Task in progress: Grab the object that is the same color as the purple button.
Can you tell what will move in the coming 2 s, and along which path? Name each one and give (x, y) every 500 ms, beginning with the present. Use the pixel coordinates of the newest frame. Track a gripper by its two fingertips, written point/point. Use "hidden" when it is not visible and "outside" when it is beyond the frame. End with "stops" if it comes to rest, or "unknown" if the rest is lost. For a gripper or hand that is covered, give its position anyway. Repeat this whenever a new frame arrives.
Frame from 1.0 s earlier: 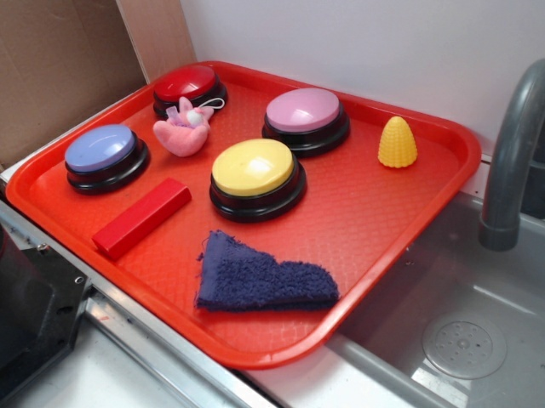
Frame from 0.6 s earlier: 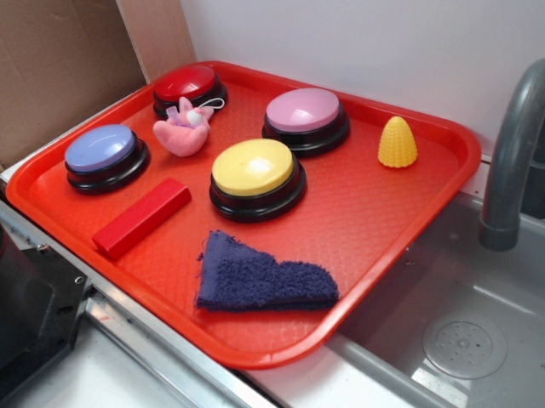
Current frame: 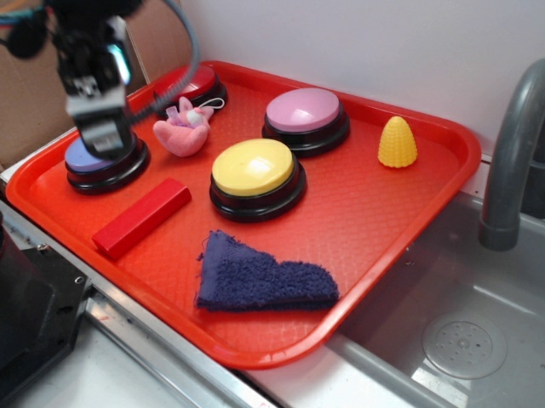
dark blue folded cloth: (259, 278) (259, 278) (259, 278) (274, 270) (242, 228)
robot's right gripper: (123, 82)/(122, 132) (218, 180)/(202, 236) (264, 246)/(239, 306) (298, 271)/(274, 331) (251, 240)/(247, 280)

